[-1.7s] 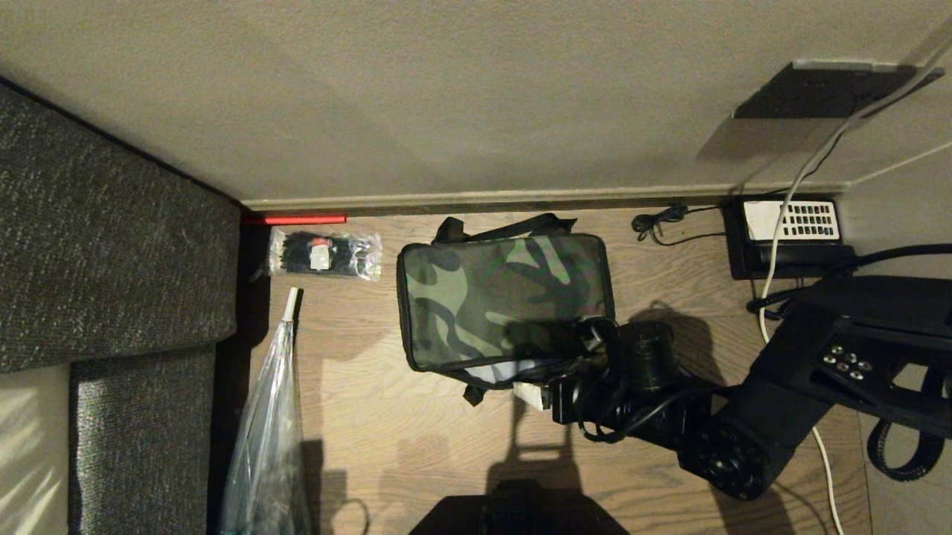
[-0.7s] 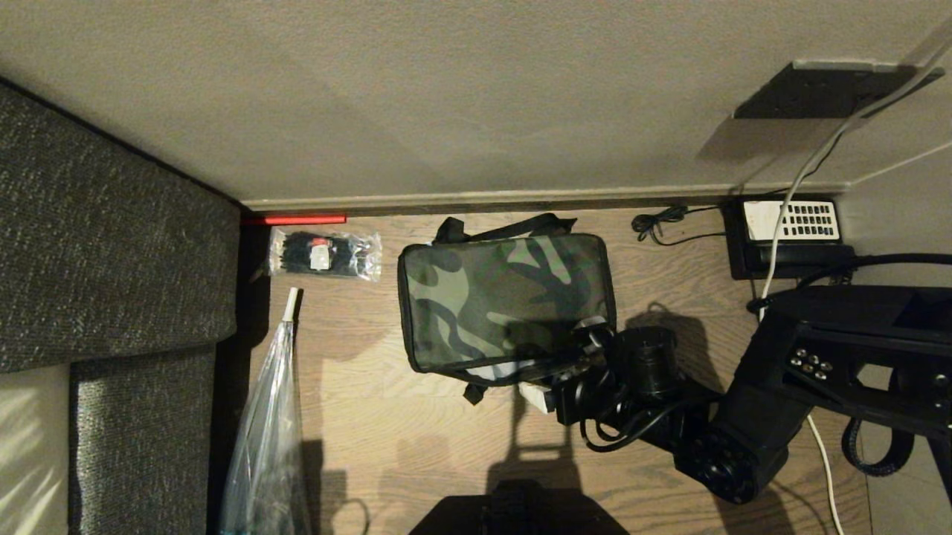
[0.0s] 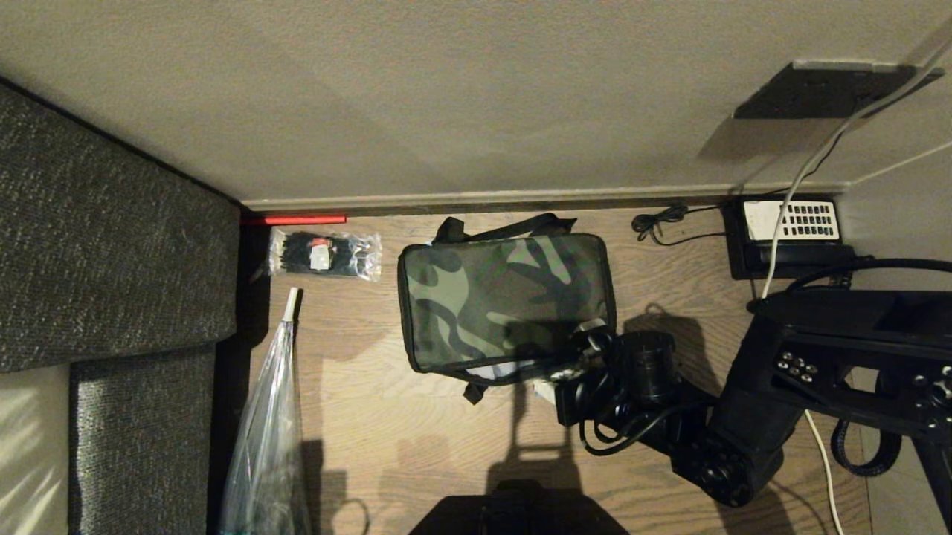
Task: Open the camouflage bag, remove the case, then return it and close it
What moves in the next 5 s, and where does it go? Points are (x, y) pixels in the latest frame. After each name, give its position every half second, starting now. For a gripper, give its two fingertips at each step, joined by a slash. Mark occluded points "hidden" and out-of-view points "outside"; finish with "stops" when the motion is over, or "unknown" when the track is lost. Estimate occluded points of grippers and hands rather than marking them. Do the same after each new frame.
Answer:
robot's right gripper: (530, 386)/(555, 374) (542, 380)/(544, 379) (560, 381)/(562, 380) (564, 379)/(565, 378) (568, 383)/(570, 382) (572, 382)/(573, 381) (573, 383)/(575, 382) (582, 384)/(583, 383) (597, 376)/(598, 375) (601, 366)/(603, 366) (608, 361)/(609, 361)

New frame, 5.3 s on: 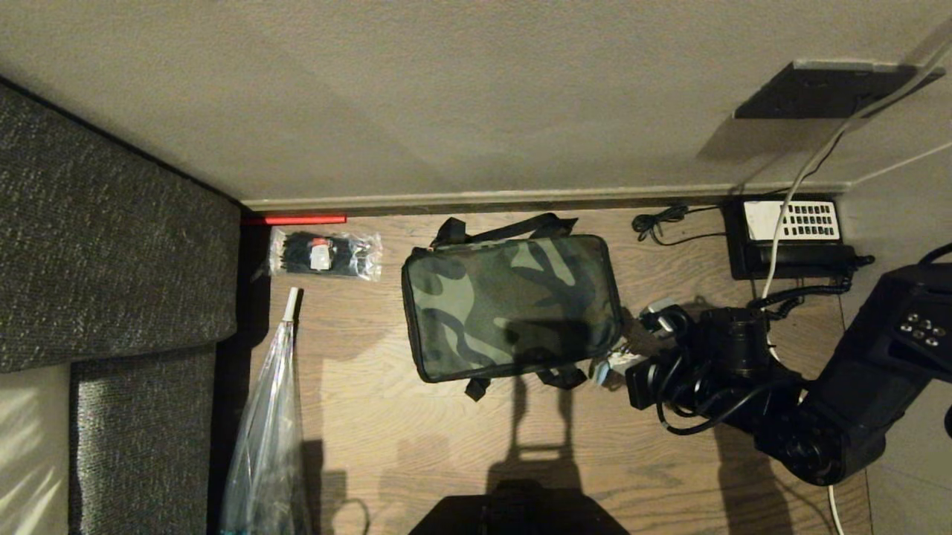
robot's right gripper: (613, 359)/(615, 359) (624, 352)/(625, 351) (630, 344)/(632, 344) (638, 335)/(640, 334) (635, 325)/(637, 324) (629, 314)/(630, 313) (627, 305)/(629, 304) (624, 294)/(625, 294) (622, 284)/(624, 283) (617, 286)/(619, 286) (612, 275)/(614, 274)

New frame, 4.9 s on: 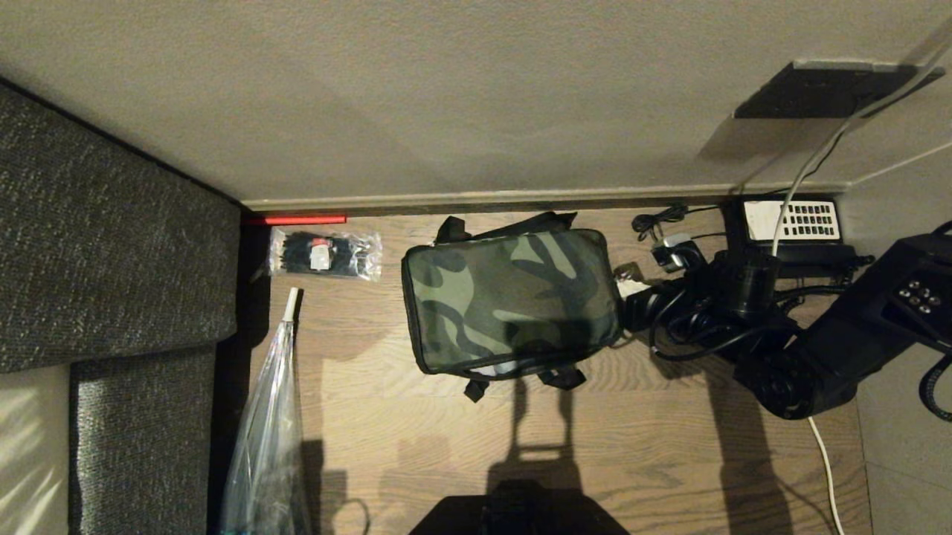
camouflage bag with red lining: (512, 303) (512, 303) (513, 302) (513, 299) (508, 304) (502, 311) (496, 317) stops
robot's right gripper: (613, 279)/(614, 279) (610, 260)/(612, 260) (605, 240)/(607, 240) (600, 227)/(601, 227) (597, 224)/(599, 223) (581, 257)/(610, 250) (586, 290)/(625, 277) (622, 287)/(668, 273) (595, 318)/(638, 324) (571, 330)/(615, 334) (557, 328)/(601, 333)

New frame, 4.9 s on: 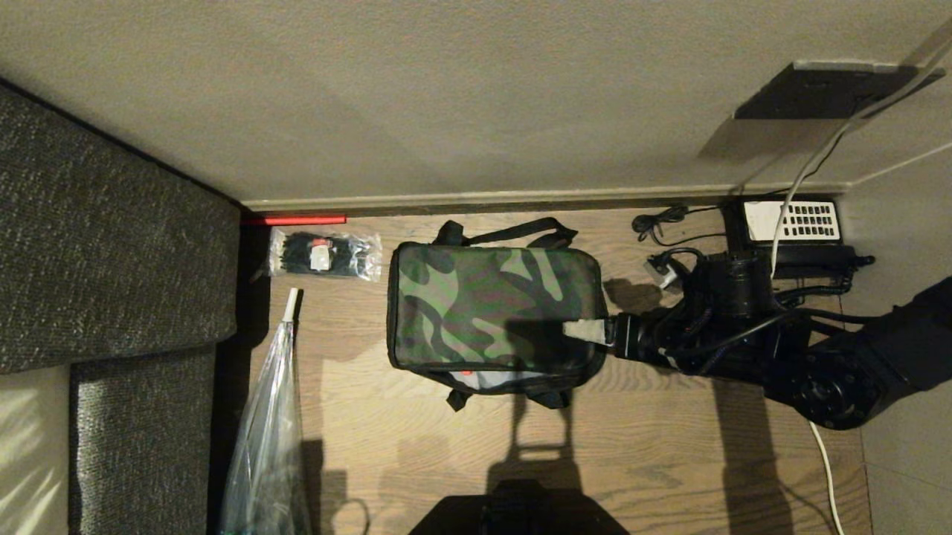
camouflage bag with red lining: (497, 317) (494, 315) (492, 312) (496, 288) (499, 272) (502, 267) stops
robot's right gripper: (559, 327)/(603, 333) (544, 326)/(588, 331) (533, 285)/(574, 313) (543, 176)/(566, 234) (569, 133)/(586, 196) (586, 175)/(600, 221) (637, 252)/(638, 254) (798, 387)/(798, 386) outside outside outside

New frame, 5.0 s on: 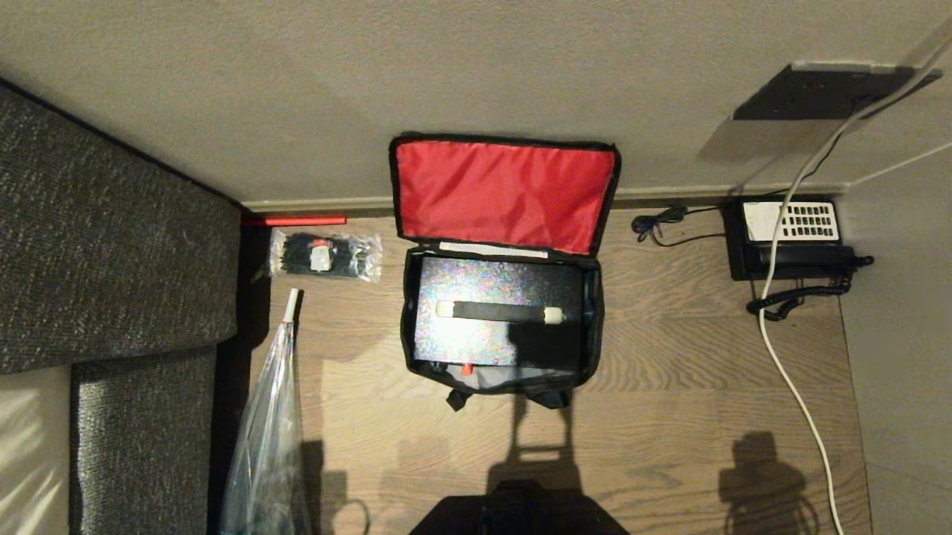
robot's right gripper: outside outside outside outside outside outside outside outside outside (662, 355)/(664, 355) (562, 346)/(566, 345)

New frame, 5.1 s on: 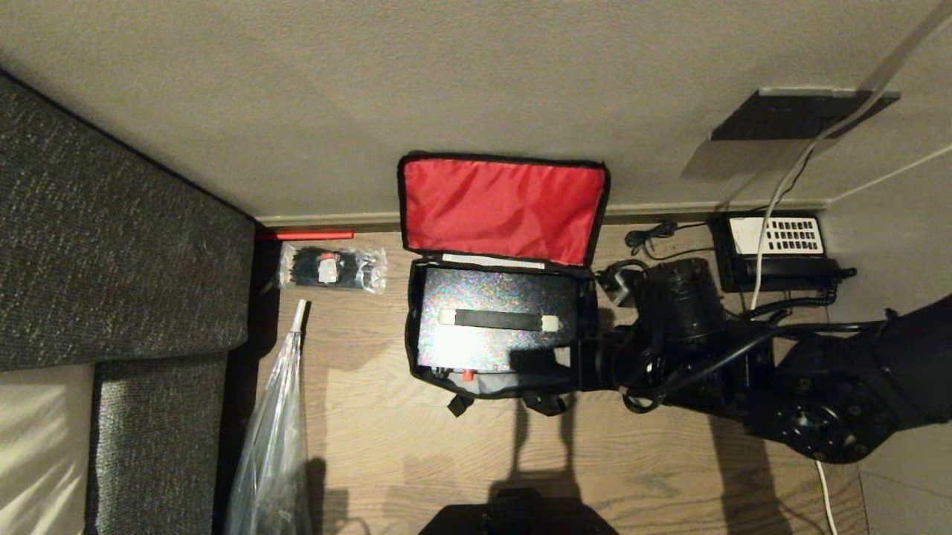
robot's right gripper: (551, 351)/(561, 350) (506, 366)/(550, 345) (515, 360)/(556, 312) (507, 359)/(547, 309) (503, 339)/(536, 286) (511, 328)/(534, 273) (520, 338)/(537, 280) (509, 325)/(535, 271) (508, 328)/(536, 274) (505, 316)/(534, 264) (505, 288)/(540, 238)

